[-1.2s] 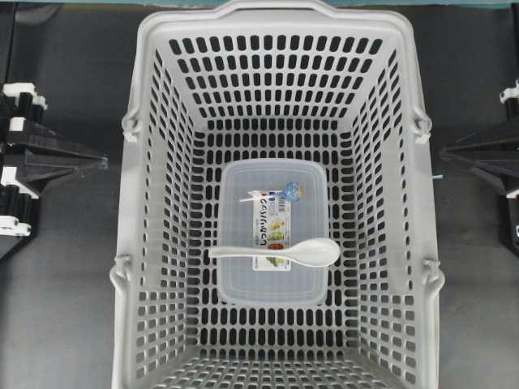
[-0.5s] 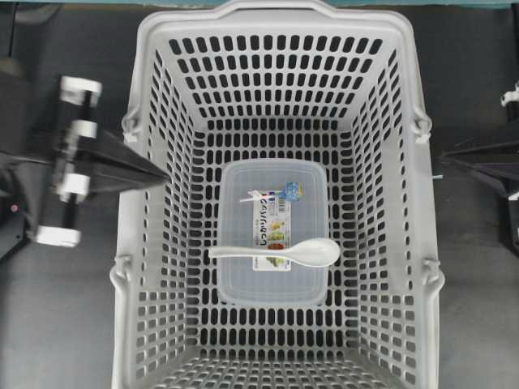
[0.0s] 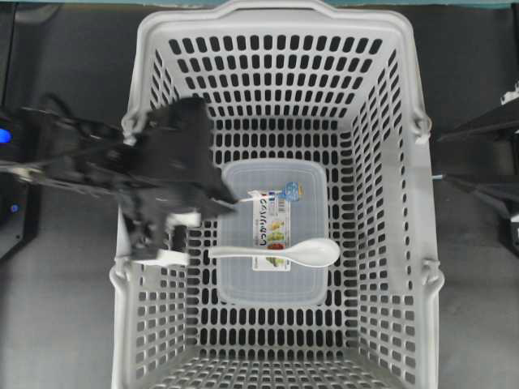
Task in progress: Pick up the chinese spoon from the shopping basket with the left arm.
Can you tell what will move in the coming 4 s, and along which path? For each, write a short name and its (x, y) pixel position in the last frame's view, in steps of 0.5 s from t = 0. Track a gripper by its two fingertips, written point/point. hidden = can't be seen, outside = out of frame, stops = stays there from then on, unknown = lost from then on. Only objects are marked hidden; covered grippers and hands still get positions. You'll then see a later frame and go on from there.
white chinese spoon: (277, 253) (277, 253) (277, 253) (278, 250) (279, 240) (281, 229) stops
robot's left gripper: (233, 201)/(231, 215) (273, 210)/(272, 272) (274, 227)/(272, 283) (274, 249)/(274, 261) (293, 231)/(293, 247) (297, 222)/(296, 239) stops
robot's right gripper: (458, 195)/(454, 139) (460, 198)/(455, 135) (460, 198)/(455, 135) (459, 199)/(454, 137) (460, 199)/(455, 136) (460, 199)/(456, 136) (463, 199)/(458, 135) (468, 197)/(463, 133) (468, 197)/(463, 133)

